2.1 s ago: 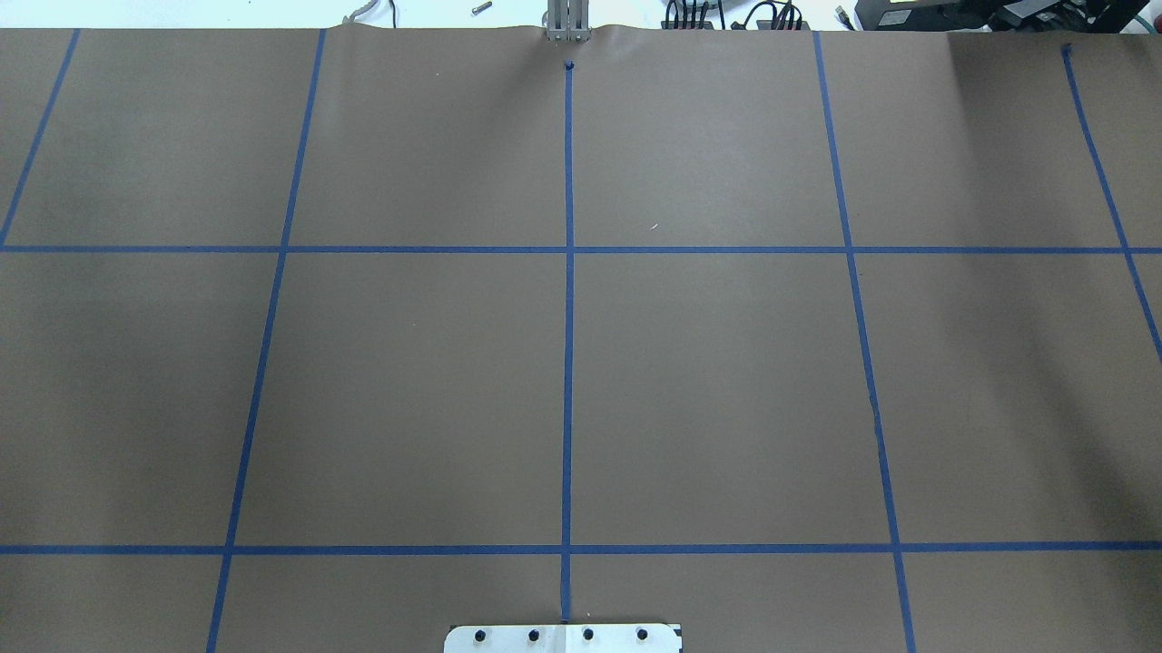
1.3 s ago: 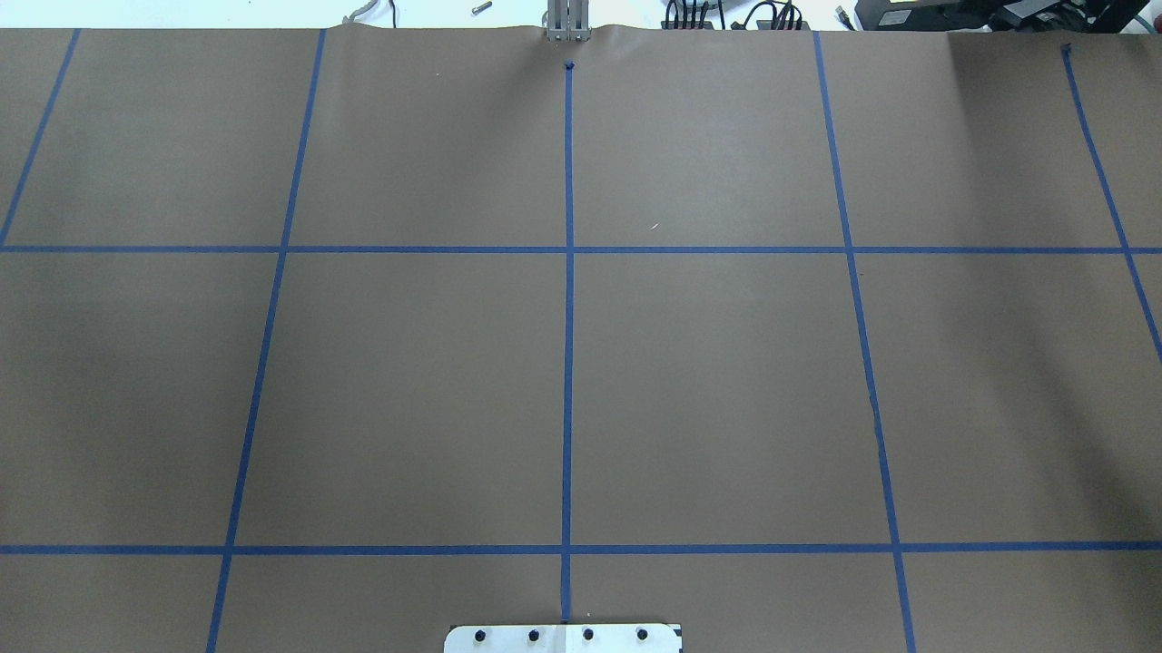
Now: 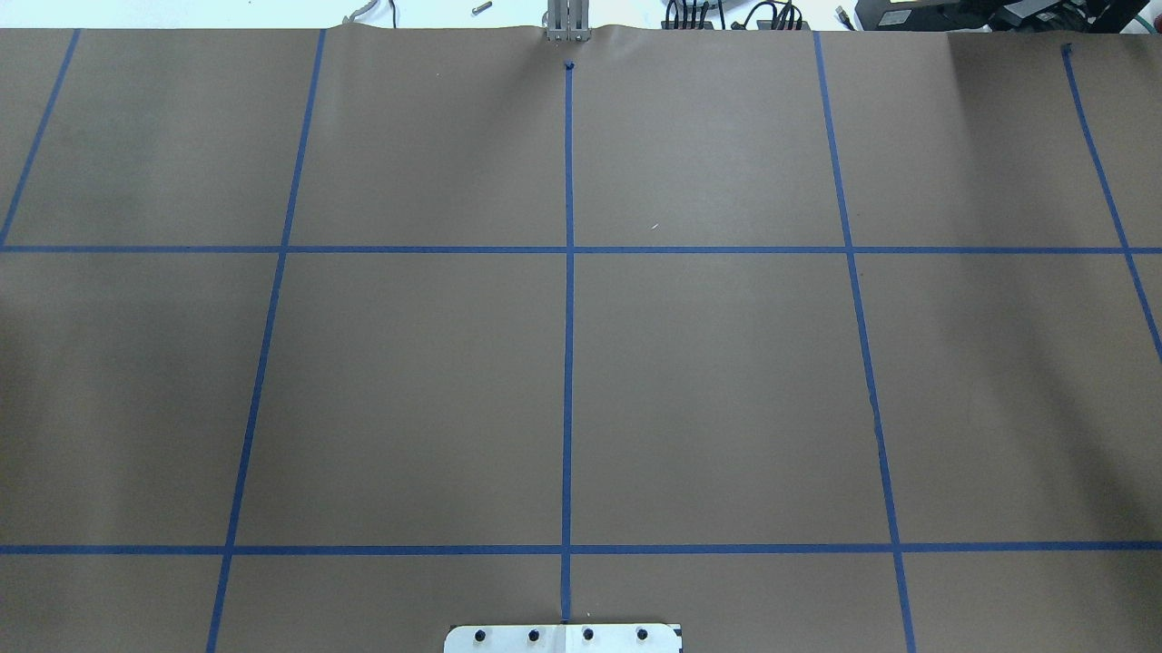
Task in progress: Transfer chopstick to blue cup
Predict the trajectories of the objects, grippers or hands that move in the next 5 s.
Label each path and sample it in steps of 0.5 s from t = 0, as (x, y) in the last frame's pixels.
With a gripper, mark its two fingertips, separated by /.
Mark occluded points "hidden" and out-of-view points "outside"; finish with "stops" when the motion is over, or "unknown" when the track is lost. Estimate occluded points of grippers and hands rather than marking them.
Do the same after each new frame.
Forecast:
blue cup: hidden hidden (278, 207) (518, 263) (589, 252) (577, 249) stops
robot's left gripper: outside outside (264, 215)/(267, 213) (498, 265)/(501, 264) (554, 247)/(557, 246) (540, 244)/(544, 243) (518, 228)/(562, 218) (446, 204)/(517, 184) (431, 201)/(503, 182) stops
robot's right gripper: outside outside outside outside outside (1158, 272)/outside outside outside outside outside outside

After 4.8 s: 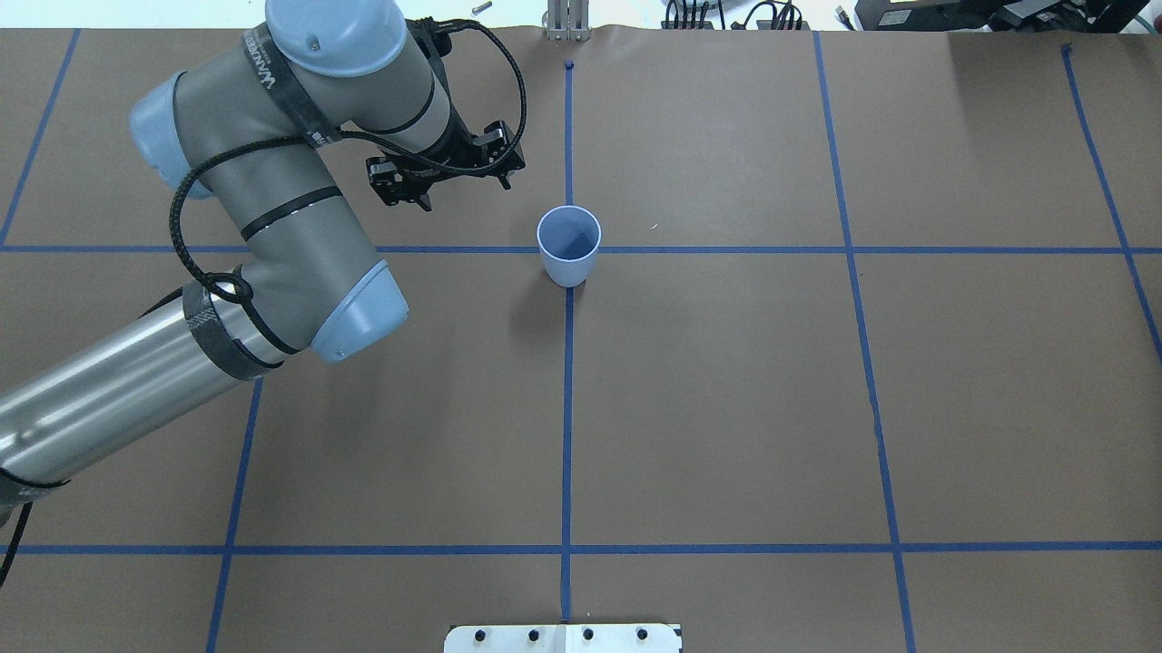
pink chopstick: hidden hidden hidden hidden hidden hidden hidden (953, 134) (681, 160) (614, 195) (599, 232)
robot's left gripper: (429, 201)/(501, 181) (428, 200)/(500, 181) (428, 200)/(500, 181) (429, 200)/(501, 180) (428, 201)/(500, 181) (423, 202)/(494, 182) (332, 202)/(406, 195) (214, 193)/(290, 202) (168, 187)/(243, 200) stops
robot's right gripper: outside outside outside outside outside outside outside (961, 114)/(968, 118) (687, 140)/(695, 146) (616, 181)/(623, 187) (602, 215)/(608, 219)

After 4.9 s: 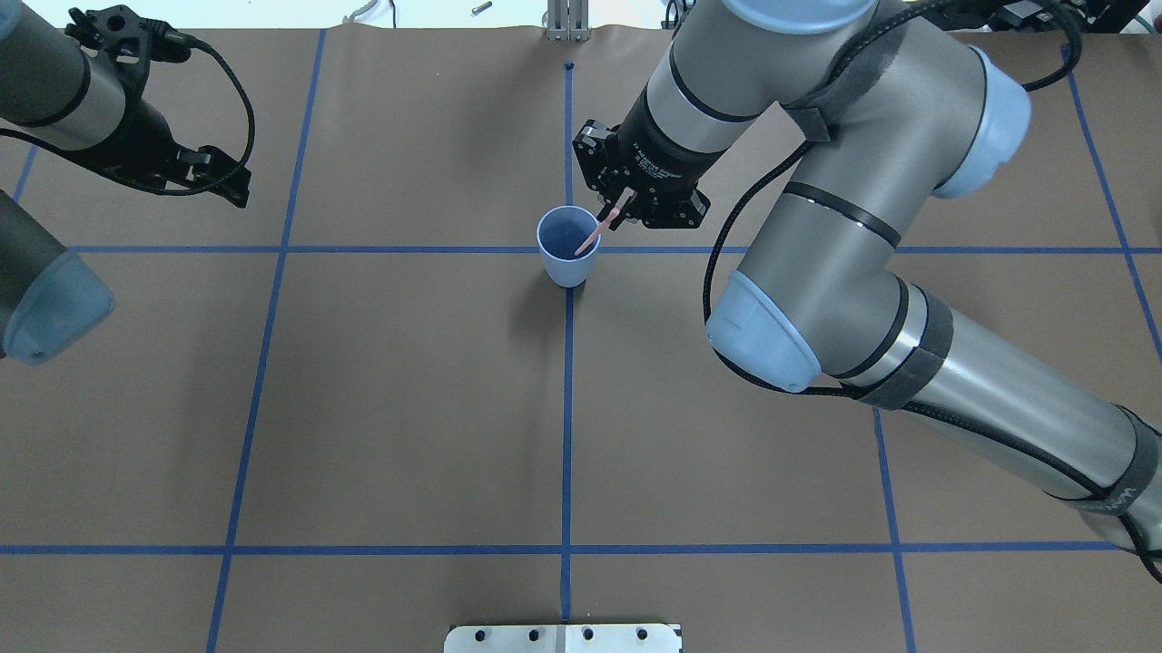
pink chopstick: (601, 229) (583, 253) stops
robot's left gripper: (164, 187)/(240, 199) (163, 191)/(239, 203) (149, 197)/(226, 209) (77, 205)/(155, 221) outside/(20, 211) outside outside outside outside stops
robot's right gripper: (603, 213)/(610, 217) (592, 195)/(615, 211) (697, 138)/(765, 193) (909, 174)/(983, 208) (1081, 229)/(1160, 237) outside outside outside outside outside outside

